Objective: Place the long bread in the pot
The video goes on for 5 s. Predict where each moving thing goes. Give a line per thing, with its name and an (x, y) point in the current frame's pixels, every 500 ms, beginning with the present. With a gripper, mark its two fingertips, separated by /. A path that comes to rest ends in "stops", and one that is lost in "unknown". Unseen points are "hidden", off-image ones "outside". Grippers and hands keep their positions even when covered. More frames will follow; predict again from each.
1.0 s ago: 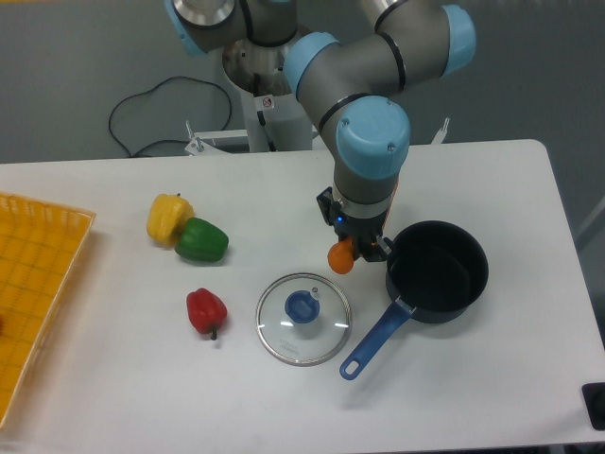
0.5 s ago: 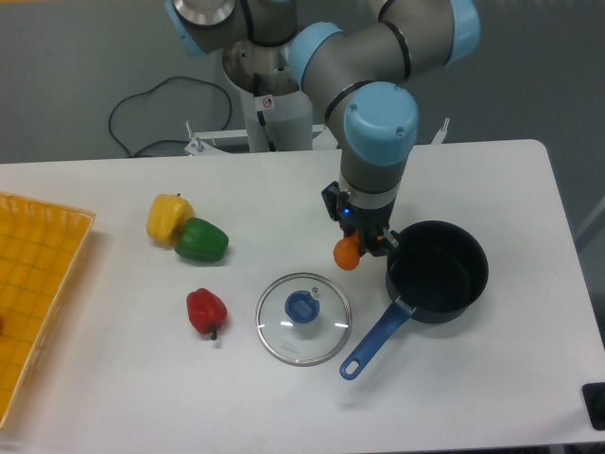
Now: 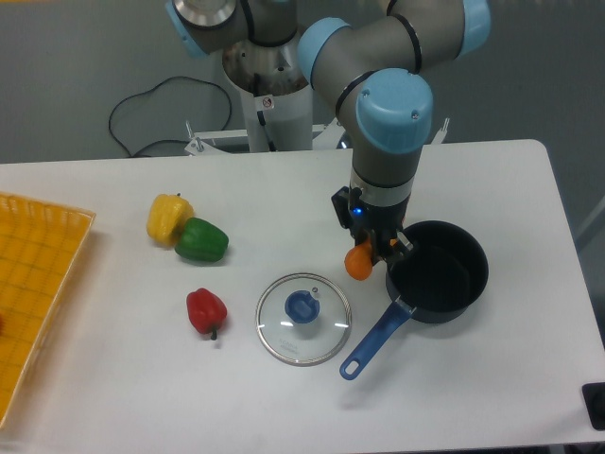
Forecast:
long orange bread: (382, 226) (395, 248) (405, 268) (408, 275) (416, 279) (424, 287) (427, 294) (427, 293) (426, 292) stops
gripper: (375, 260)/(359, 247) (398, 286)/(379, 273) (400, 307)/(380, 294) (402, 312)/(382, 299) (409, 316)/(389, 303) (419, 324)/(399, 311) (423, 333)/(402, 320) (422, 331)/(402, 318) stops

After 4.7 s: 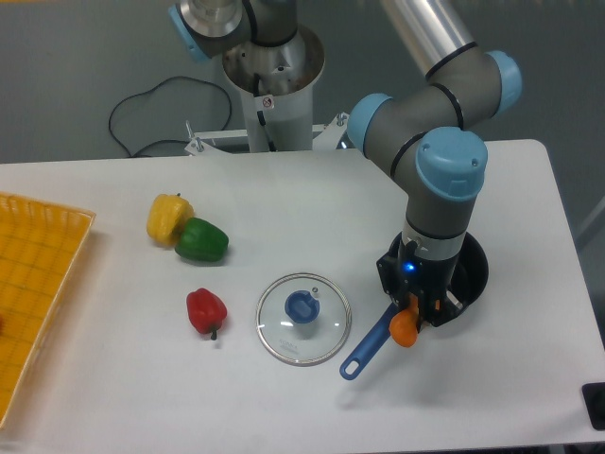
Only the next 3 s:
long orange bread: (425, 291) (423, 288) (420, 285) (418, 283) (410, 291) stops
gripper: (421, 330)/(402, 316) (418, 325)/(399, 310) (416, 325)/(397, 309) (412, 321)/(393, 305) (424, 326)/(384, 291) (425, 311)/(384, 275) (402, 277)/(367, 238)

